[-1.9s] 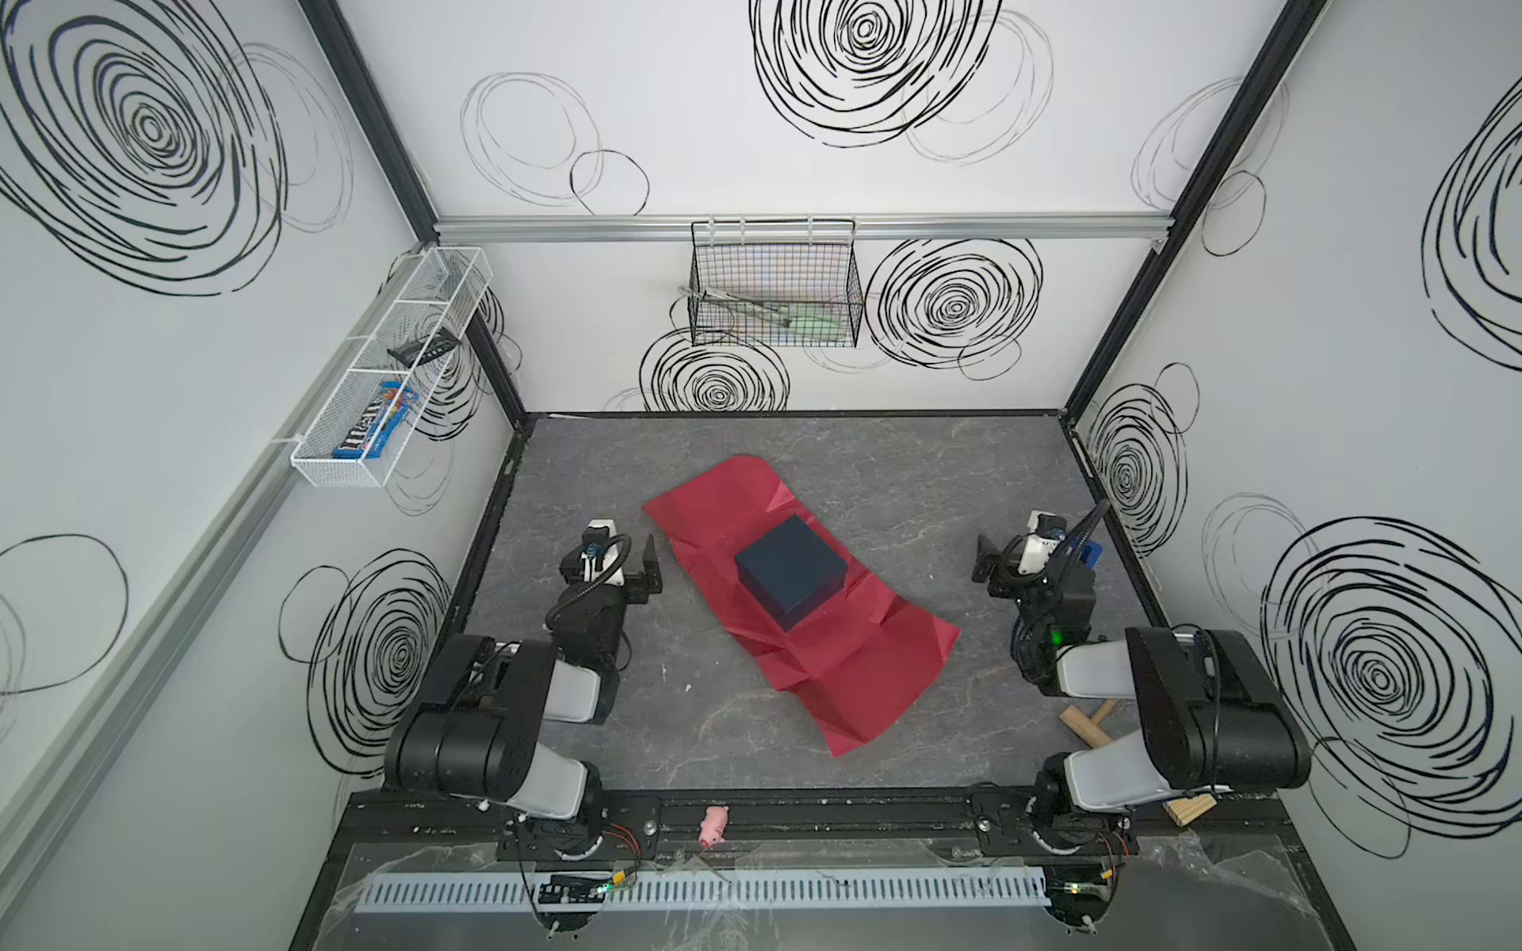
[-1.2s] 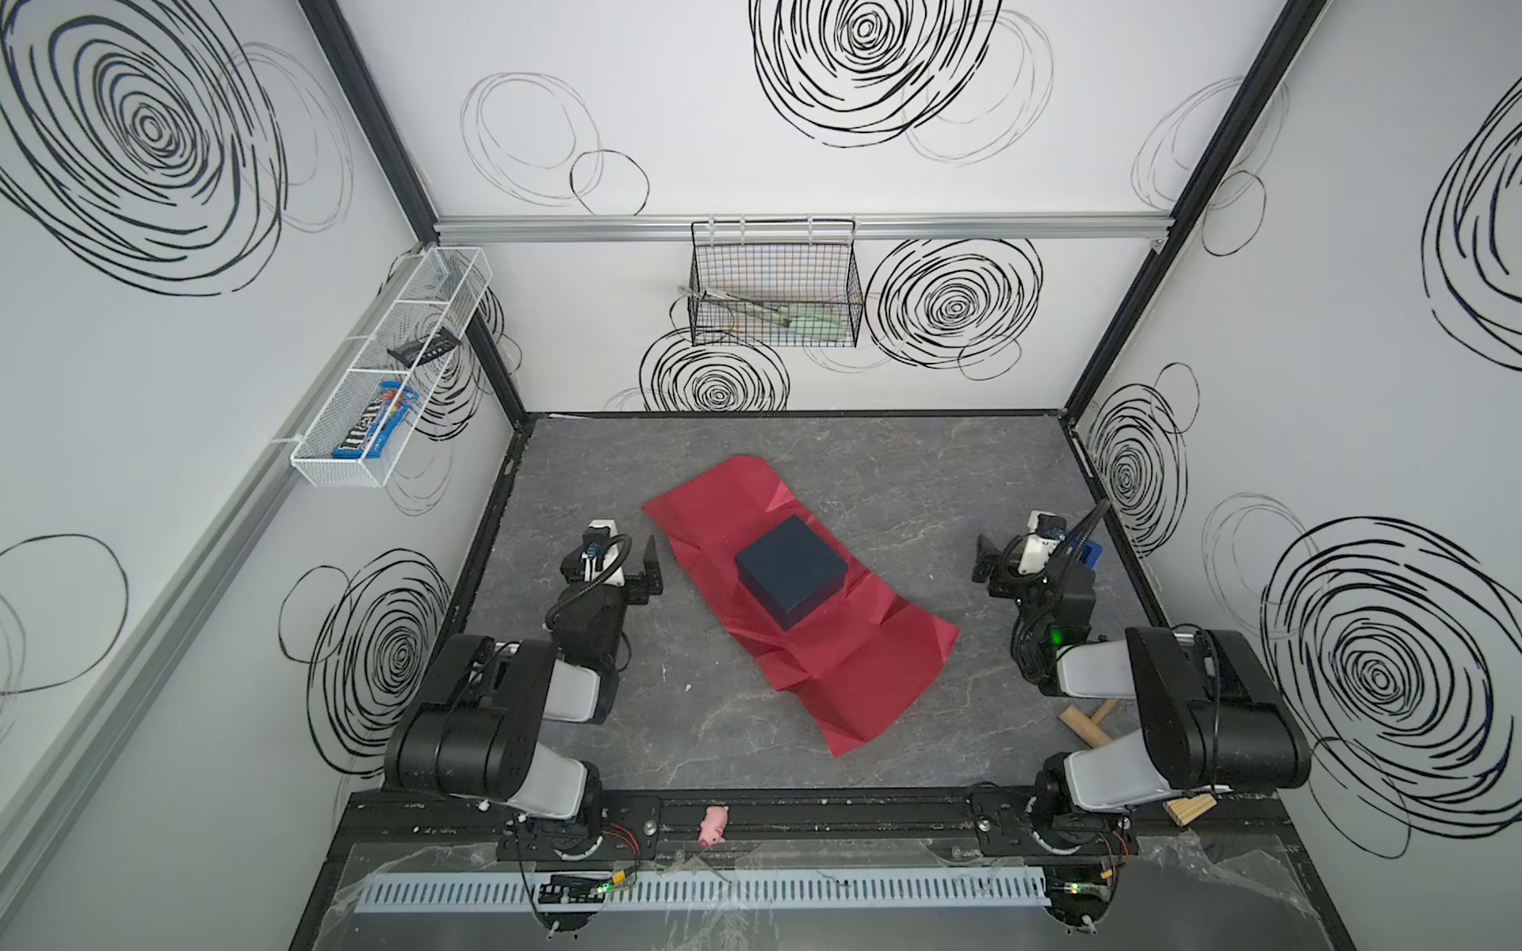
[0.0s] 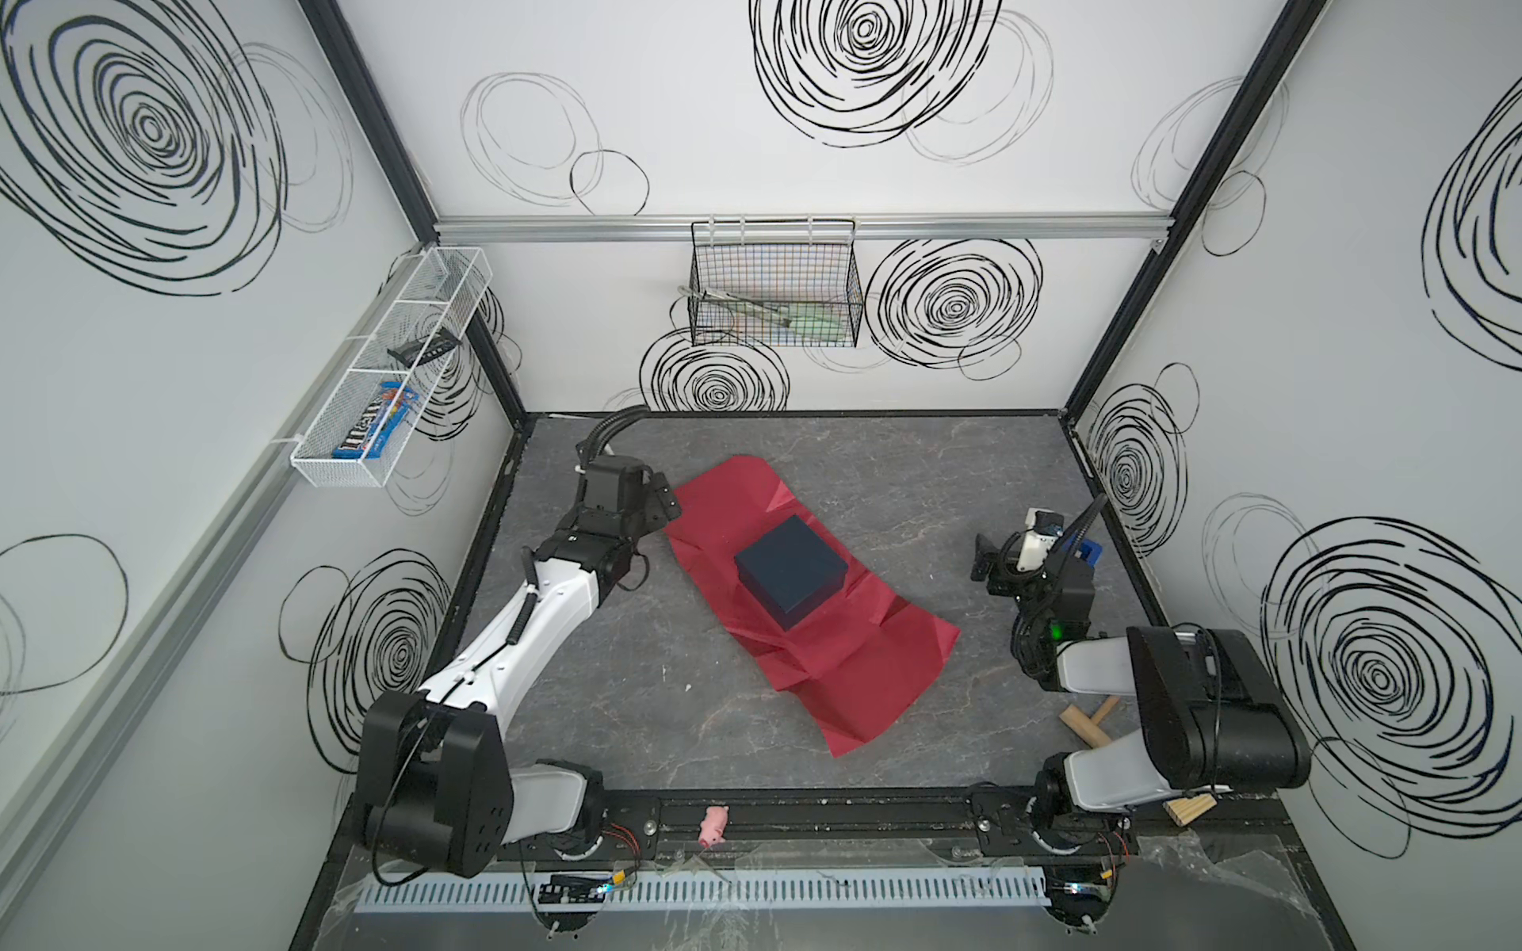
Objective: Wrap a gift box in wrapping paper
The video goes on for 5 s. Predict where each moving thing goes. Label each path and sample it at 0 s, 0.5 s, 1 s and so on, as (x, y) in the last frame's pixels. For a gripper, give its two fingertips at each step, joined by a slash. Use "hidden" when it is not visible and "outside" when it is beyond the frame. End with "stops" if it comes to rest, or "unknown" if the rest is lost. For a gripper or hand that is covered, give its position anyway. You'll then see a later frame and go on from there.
red wrapping paper: (799, 604) (799, 604) (799, 604) (800, 605) (801, 605) (800, 604) (805, 602) (811, 587) (818, 587) stops
left gripper: (630, 483)/(678, 495) (658, 471)/(683, 496) (659, 448)/(678, 474) (668, 440)/(688, 464) (680, 450)/(701, 473) (682, 463)/(700, 482) (695, 494)/(699, 499) (678, 509)/(680, 514) (701, 527)/(702, 532) (724, 544)/(725, 551) (739, 557)/(739, 565)
right gripper: (977, 533)/(1035, 540) (964, 497)/(995, 483) (933, 564)/(961, 545) (912, 622)/(941, 602) (915, 630)/(942, 610) (924, 632)/(948, 616) (923, 637)/(932, 629) (944, 597)/(949, 590) (934, 577)/(940, 569) (924, 558)/(931, 549) (923, 553)/(930, 544)

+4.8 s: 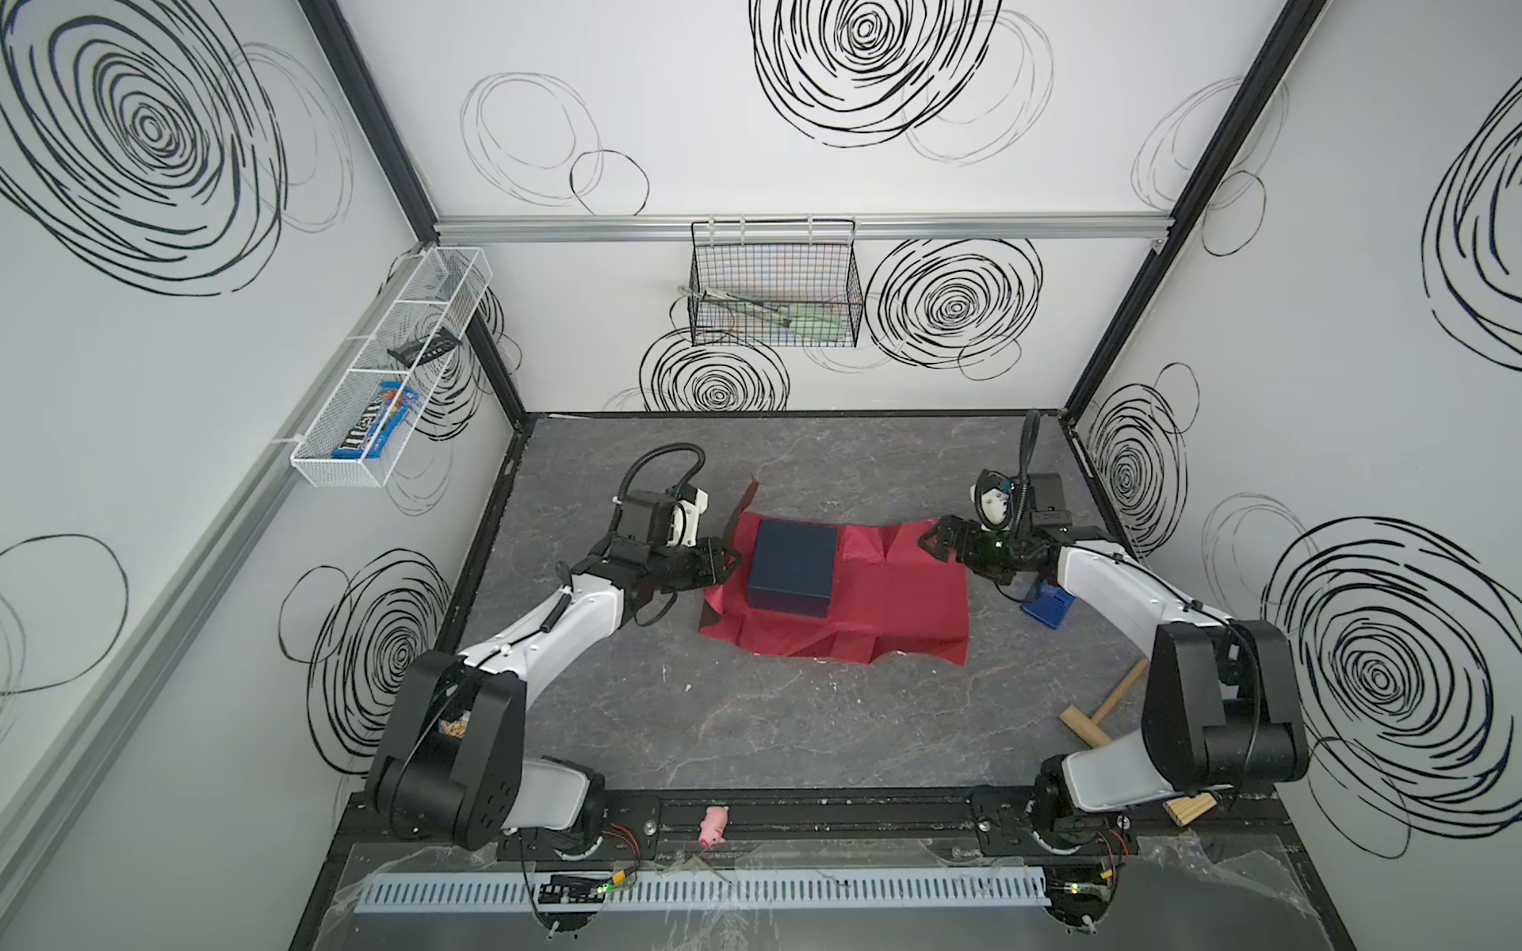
red wrapping paper: (830, 587) (828, 586) (806, 582) (777, 578) (771, 582) (773, 582) (777, 584) (775, 584) (760, 582) (738, 579) (735, 578)
left gripper: (740, 556)/(740, 563) (738, 560)/(738, 567) (734, 556)/(734, 563) (730, 549)/(730, 556) (730, 545)/(730, 552) (739, 549)/(739, 556) (781, 564)/(780, 572) (794, 542)/(791, 561) (760, 515)/(757, 545) (699, 522)/(700, 548) (657, 526)/(661, 546)
right gripper: (918, 544)/(925, 535) (933, 570)/(939, 562) (888, 566)/(892, 558) (811, 545)/(814, 535) (761, 537)/(768, 525) (822, 529)/(836, 505) (861, 551)/(870, 525) (853, 571)/(858, 544) (843, 577)/(848, 551) stops

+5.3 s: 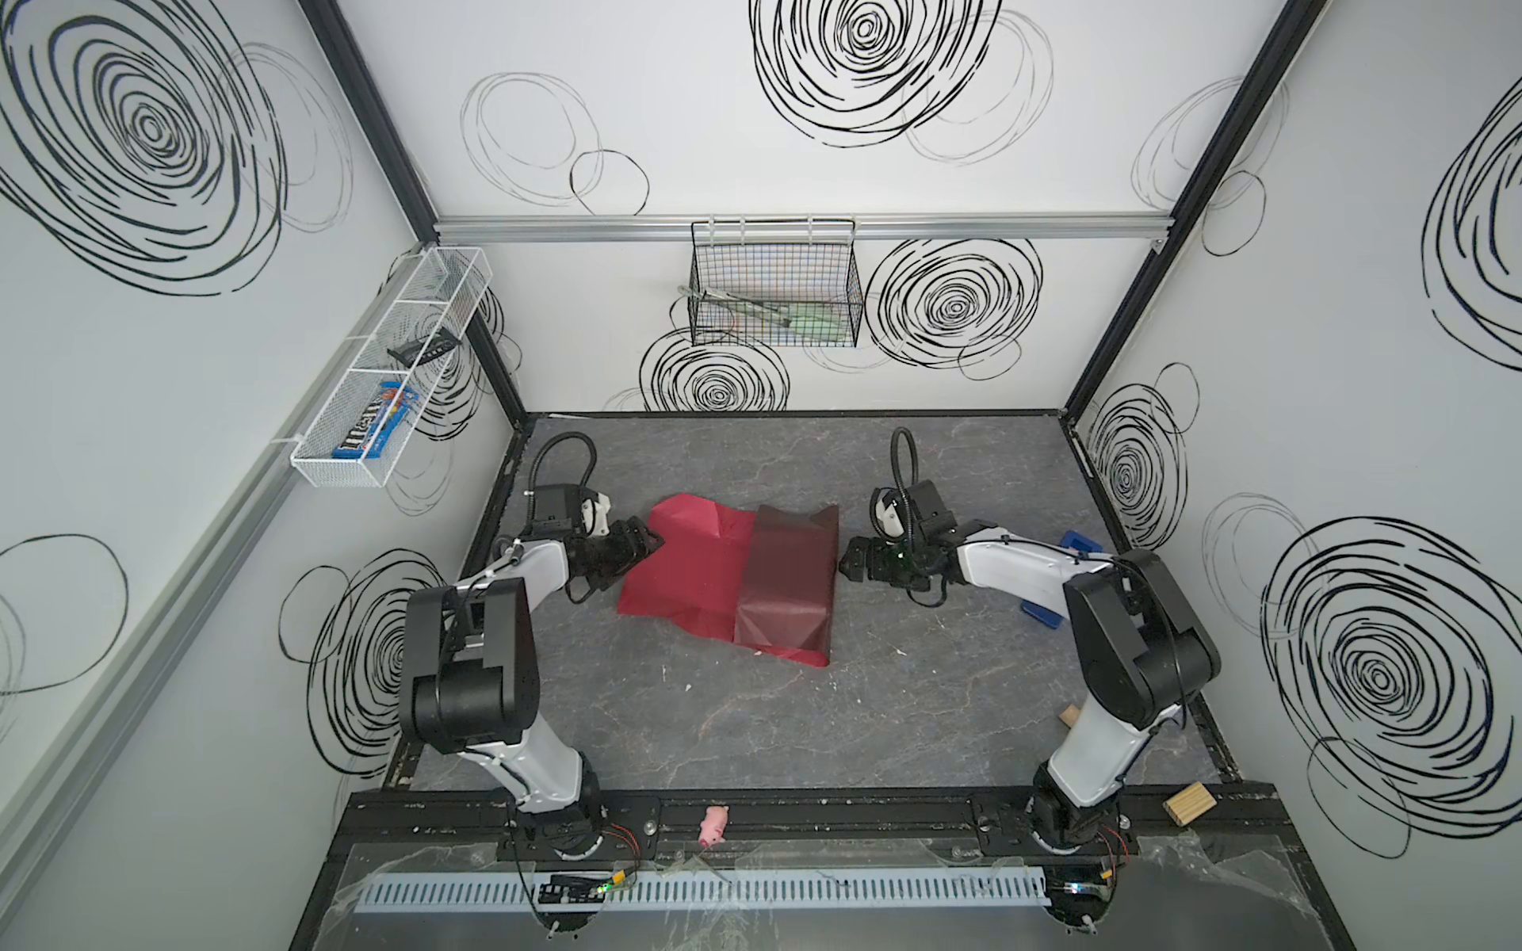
red wrapping paper: (735, 578) (740, 578) (756, 578) (780, 585) (792, 589) (794, 590) (795, 590) (793, 591) (797, 596) stops
left gripper: (654, 530)/(661, 544) (661, 559)/(663, 563) (682, 530)/(685, 537) (766, 559)/(765, 568) (808, 581)/(804, 590) (809, 583)/(804, 592) (804, 573)/(799, 585) (809, 577)/(805, 589) (828, 586)/(822, 599) (847, 593)/(840, 606) (846, 587)/(843, 596)

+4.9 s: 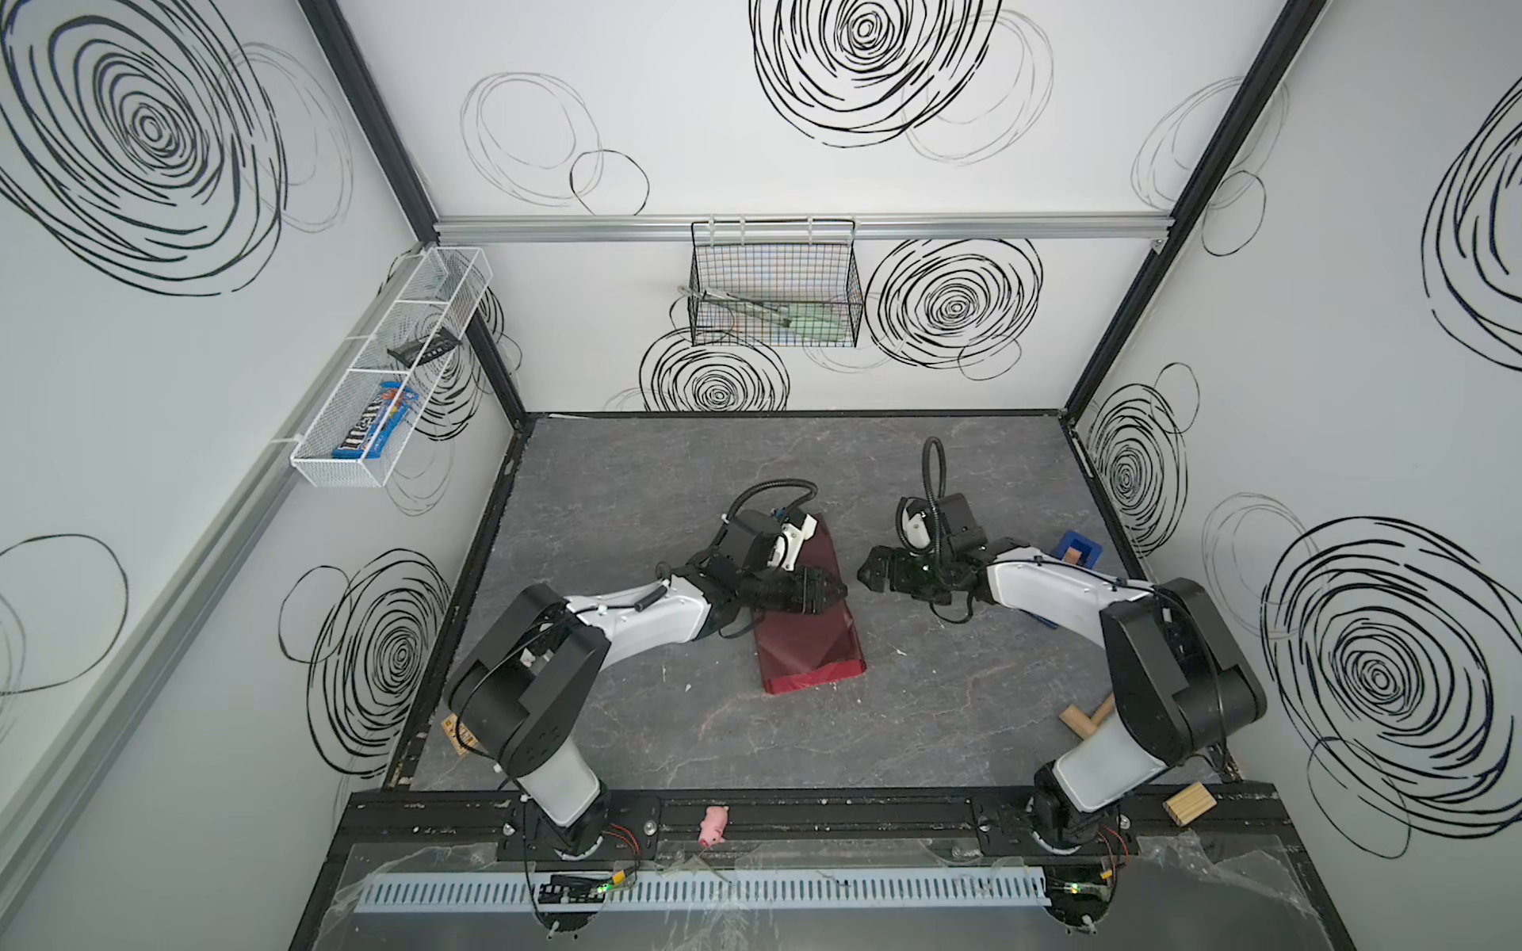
left gripper: (847, 587)/(844, 597) (842, 585)/(840, 594) (835, 583)/(834, 591) (832, 581)/(832, 588) (812, 559)/(812, 567) (754, 544)/(754, 554) (742, 570)/(744, 580) (768, 573)/(769, 581) (787, 573)/(787, 580) stops
right gripper: (856, 578)/(868, 554) (844, 575)/(861, 559) (832, 582)/(846, 569) (828, 583)/(841, 570) (830, 578)/(845, 564) (828, 573)/(844, 556) (833, 567)/(850, 550) (844, 566)/(861, 549) (850, 570)/(865, 553) (841, 581)/(853, 566) (833, 590)/(844, 575)

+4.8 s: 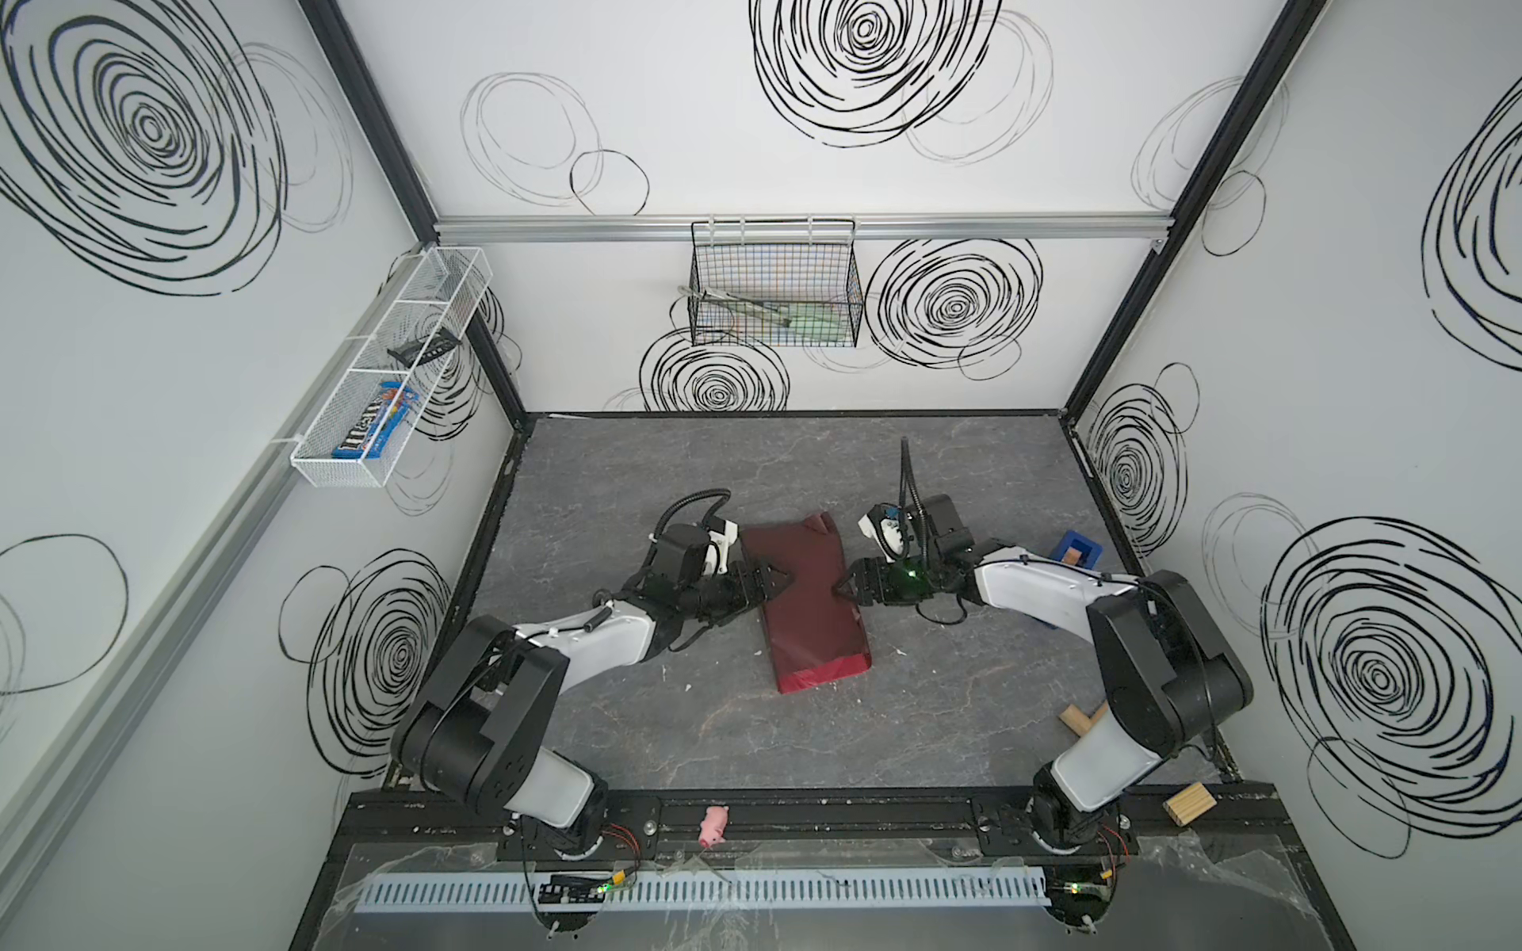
right gripper: (832, 590)/(844, 575) (834, 590)/(844, 575) (834, 589)/(844, 575) (832, 587)/(843, 573) (853, 580)/(864, 569) (965, 556)/(977, 563) (1056, 542)/(1067, 562) (1058, 560)/(1065, 572) stops

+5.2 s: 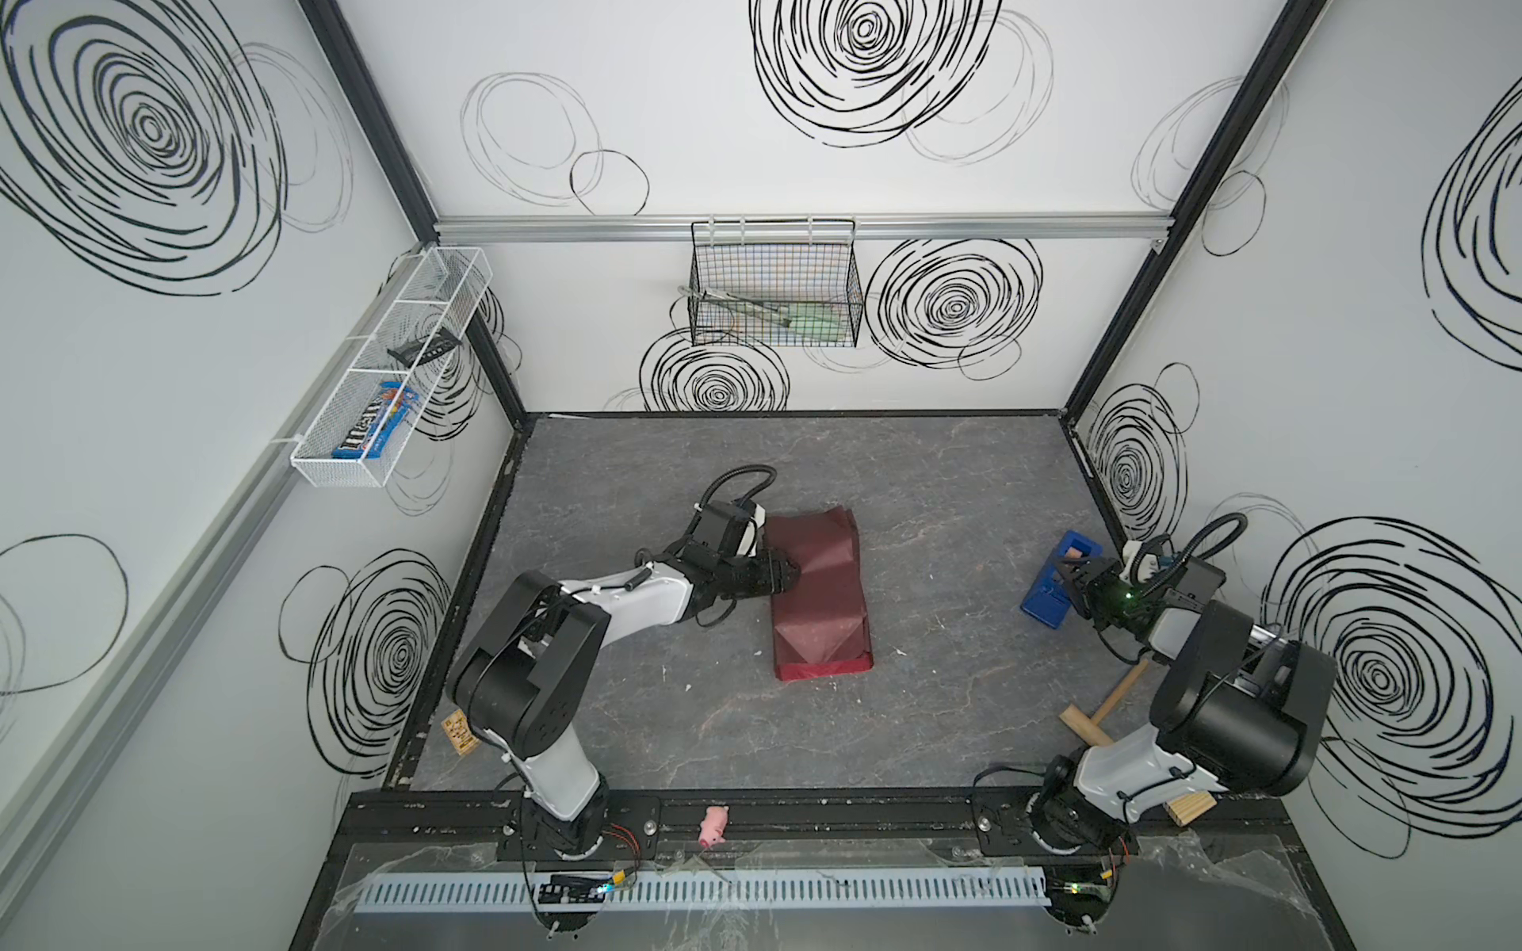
right gripper: (1056, 568)/(1061, 573) (1054, 573)/(1058, 578) (1057, 573)/(1060, 578) (1056, 577)/(1061, 581) (1050, 589)/(1053, 594) (1051, 609)/(1053, 614) (1044, 619)/(1046, 624) (1020, 599)/(1024, 600) (939, 560)/(944, 558) (861, 541)/(866, 536) (844, 544)/(849, 540)

